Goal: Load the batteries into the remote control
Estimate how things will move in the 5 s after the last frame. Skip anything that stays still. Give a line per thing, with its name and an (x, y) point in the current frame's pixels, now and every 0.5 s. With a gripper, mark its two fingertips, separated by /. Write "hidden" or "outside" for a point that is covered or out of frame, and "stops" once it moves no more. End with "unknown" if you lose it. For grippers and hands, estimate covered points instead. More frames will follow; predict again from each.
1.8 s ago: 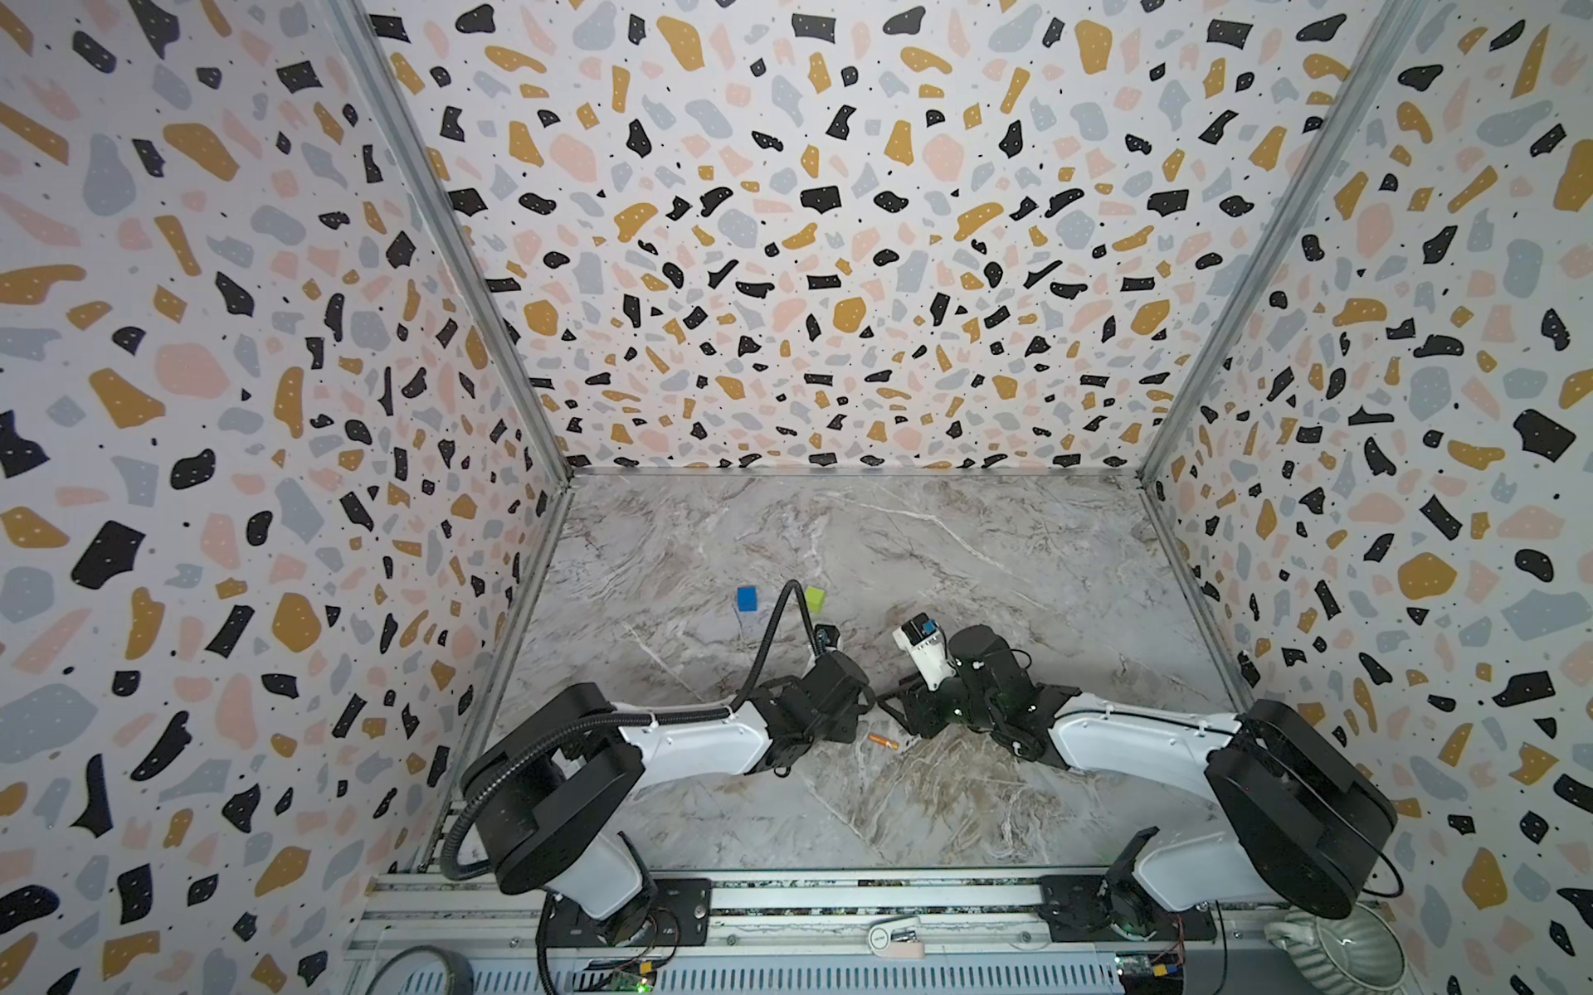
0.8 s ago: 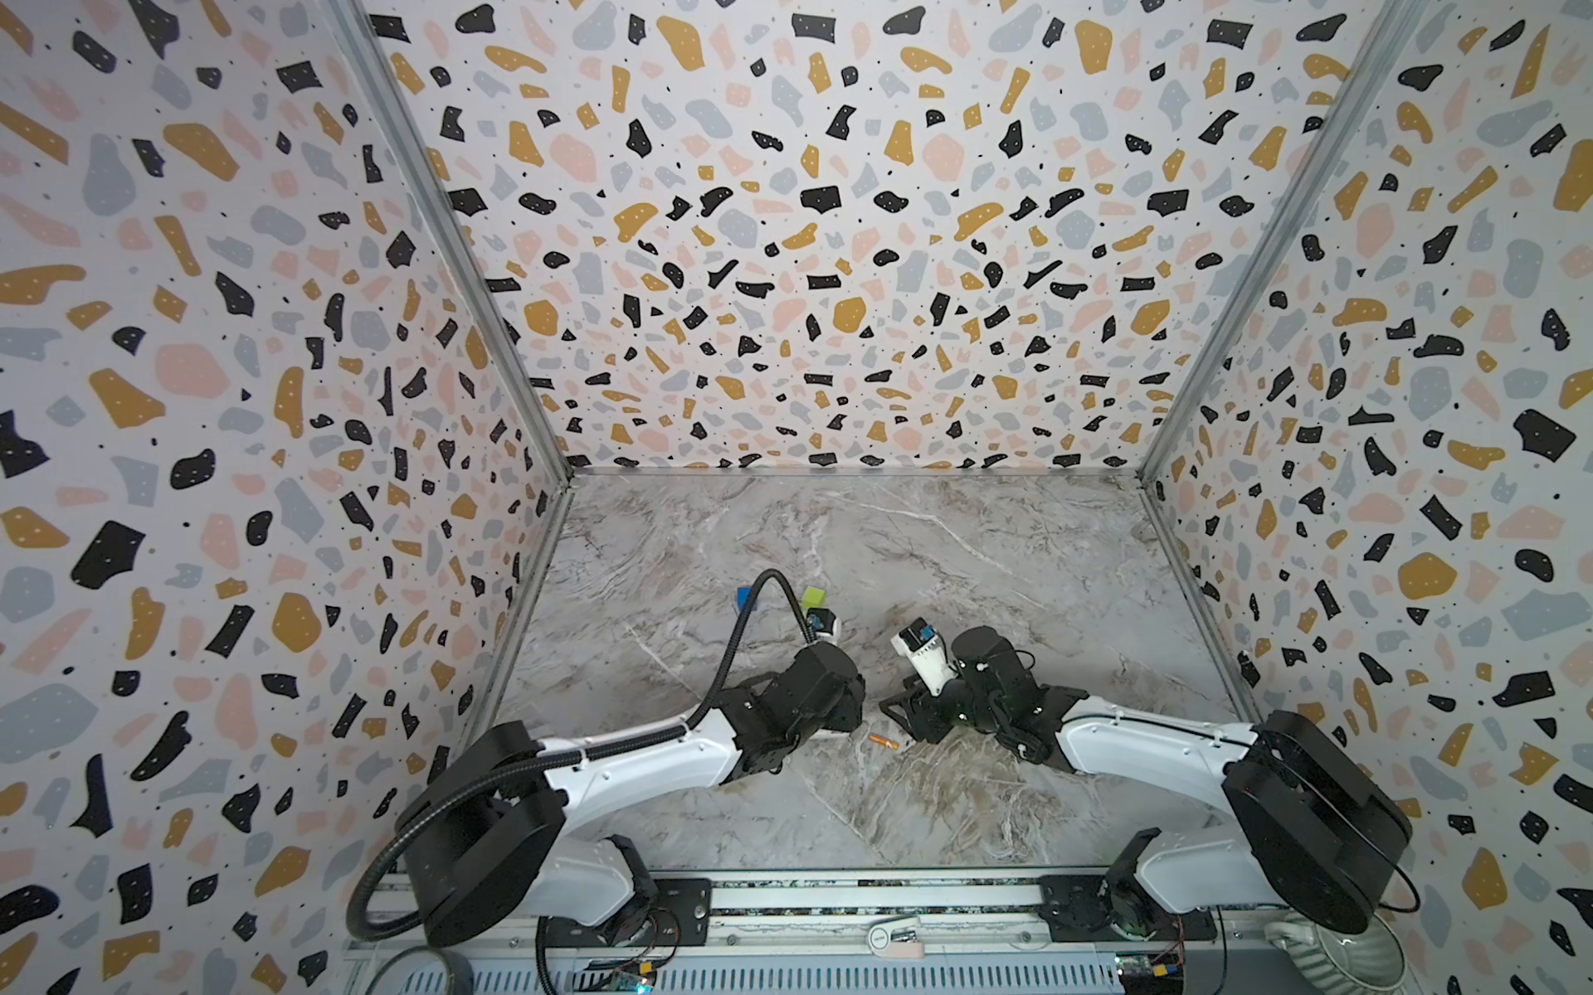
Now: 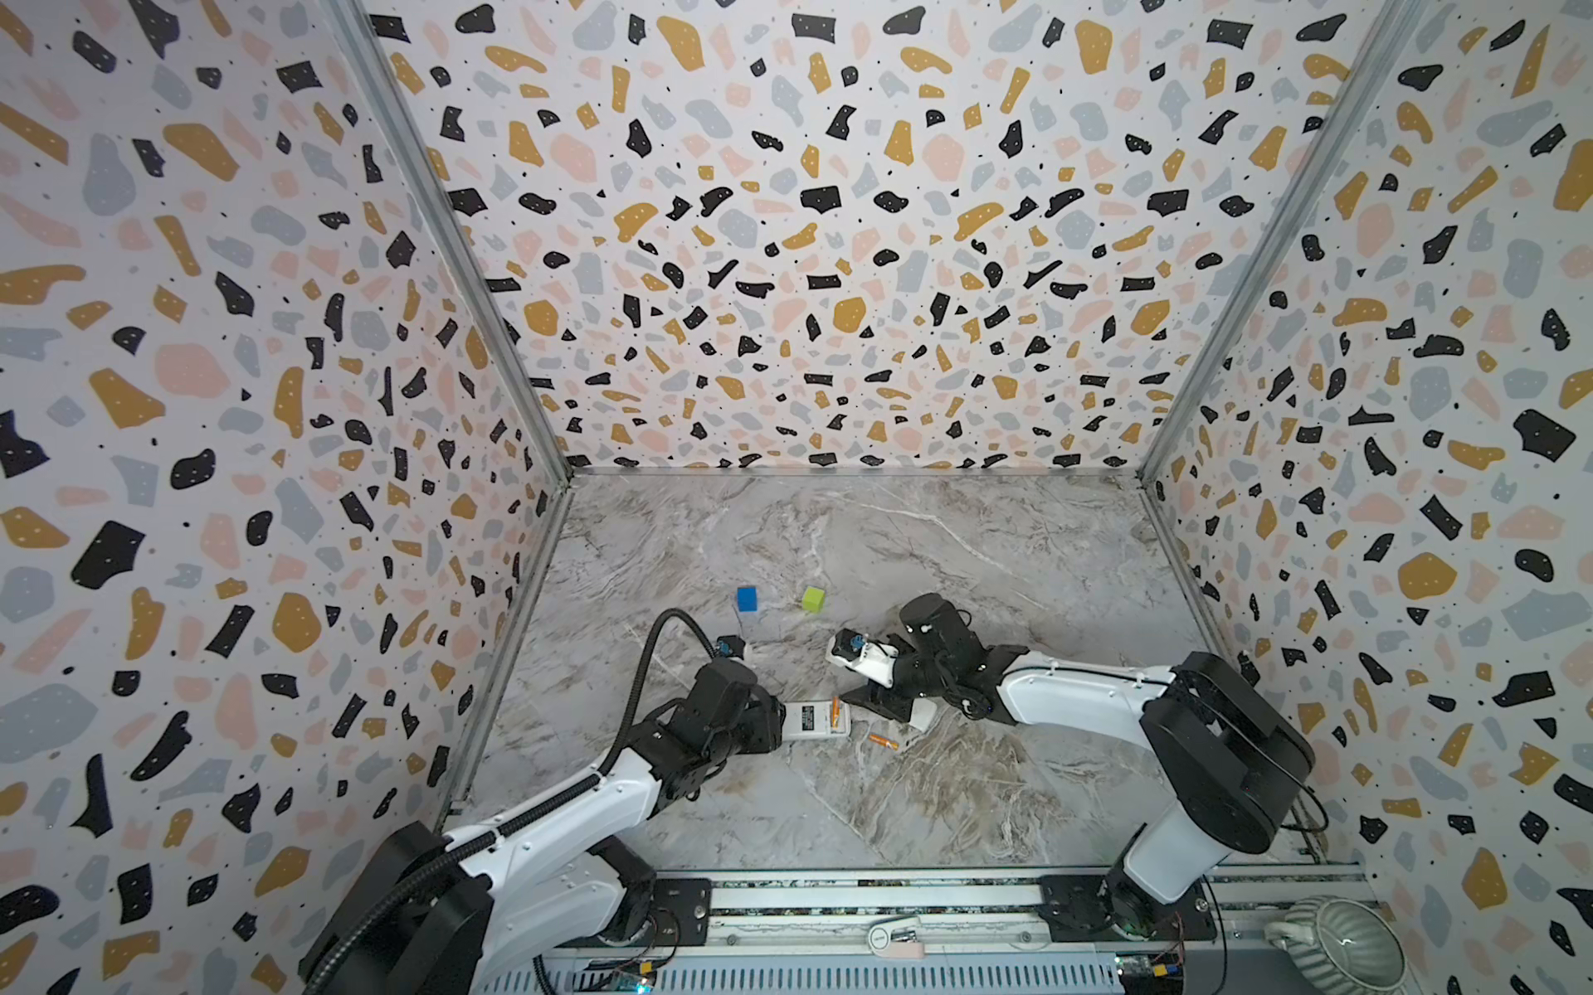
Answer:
robot's right gripper: (842, 698)/(849, 669) (838, 709)/(841, 684) (834, 716)/(836, 693) stops

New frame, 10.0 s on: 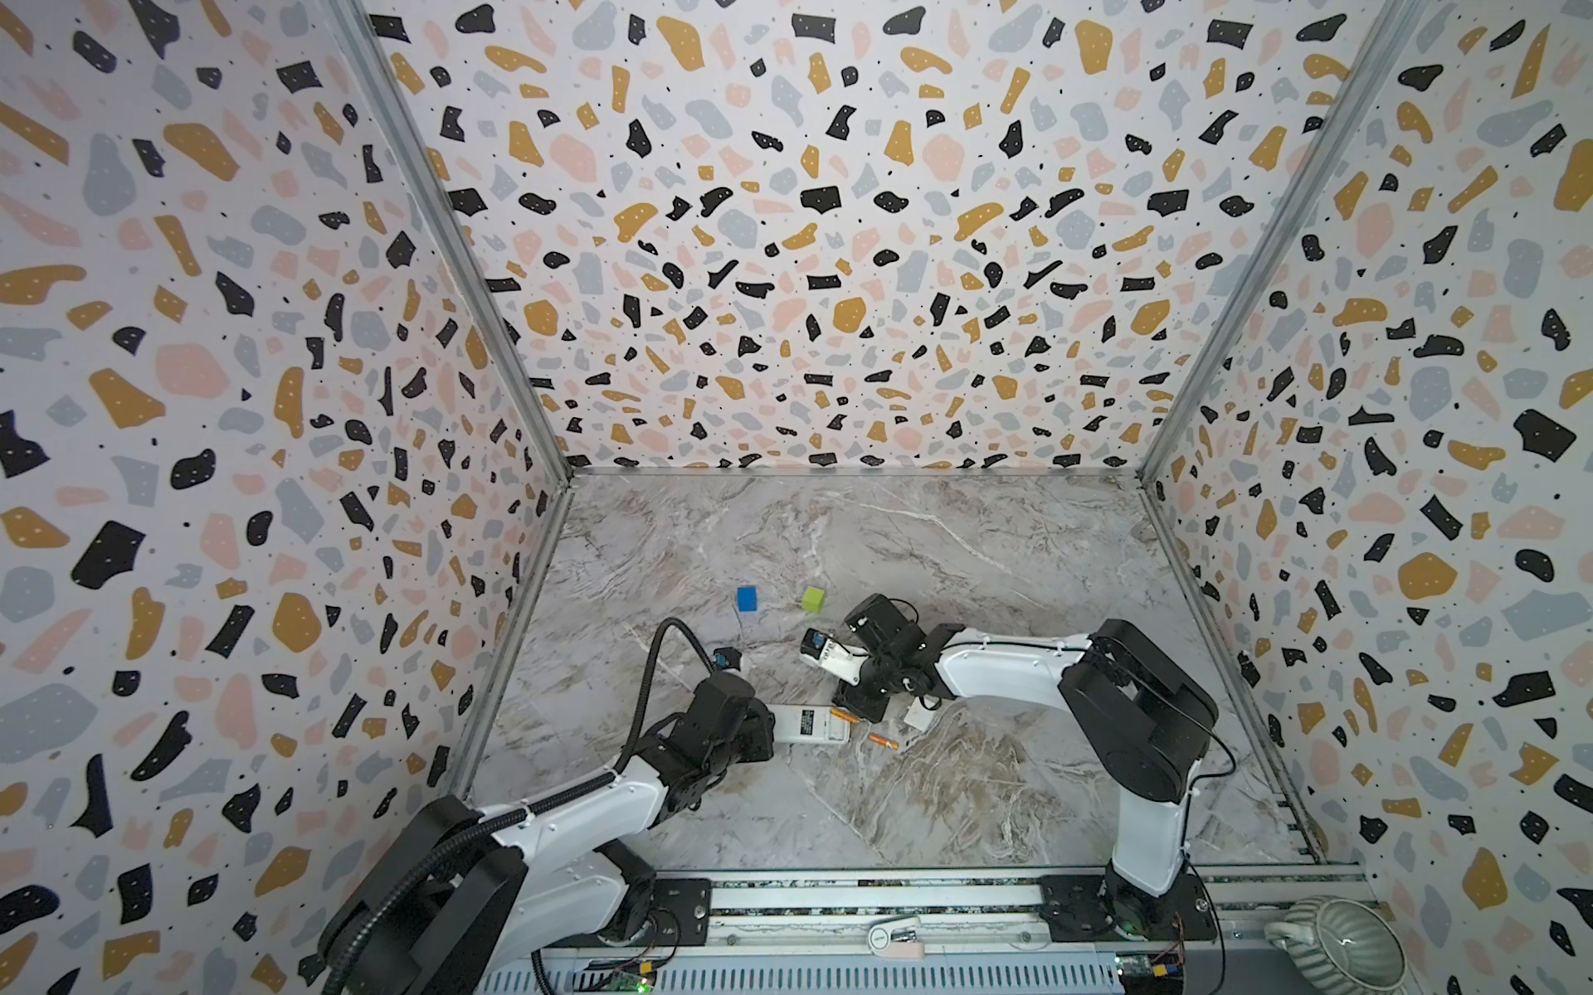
robot's right gripper: (833, 704)/(841, 686) (829, 697)/(840, 673) (837, 728)/(843, 705) stops

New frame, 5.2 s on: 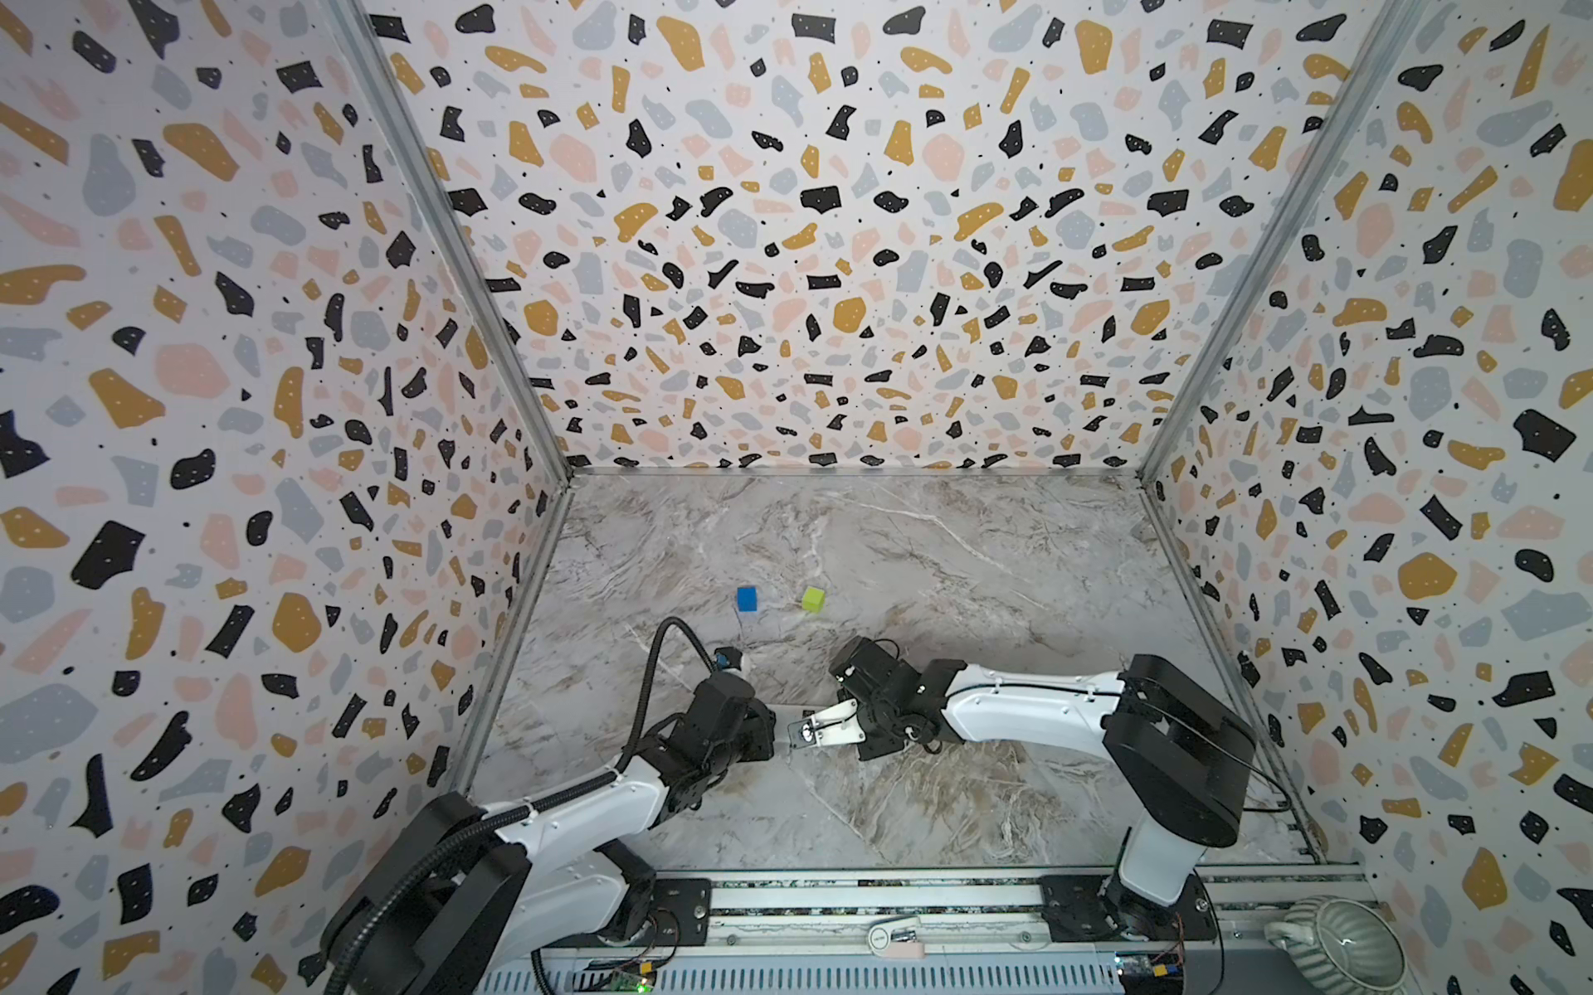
robot's right gripper: (844, 729)/(842, 720) (842, 733)/(840, 724) (846, 728)/(844, 720) (849, 723)/(845, 712) (848, 722)/(842, 702) (852, 727)/(845, 705) (851, 690)/(862, 654) (859, 697)/(893, 672) (845, 711)/(873, 694) stops

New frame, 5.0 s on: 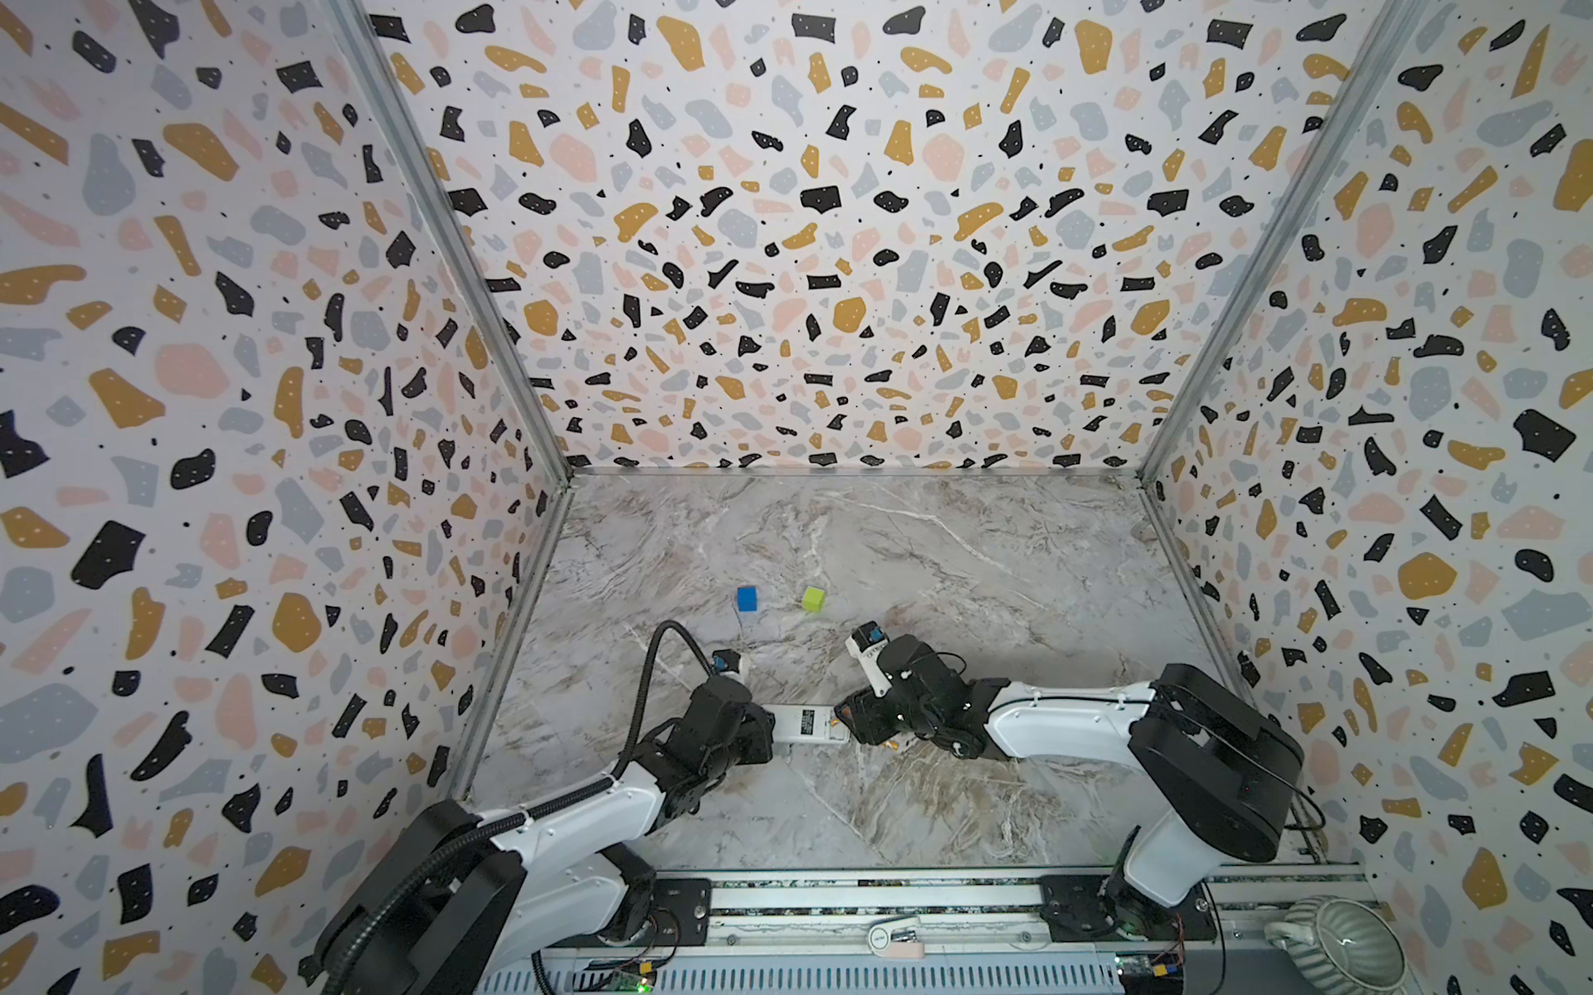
robot's right gripper: (836, 711)/(864, 697) (832, 712)/(860, 697) (829, 718)/(853, 704) (827, 710)/(855, 692) (833, 709)/(852, 689) (832, 714)/(847, 697) stops

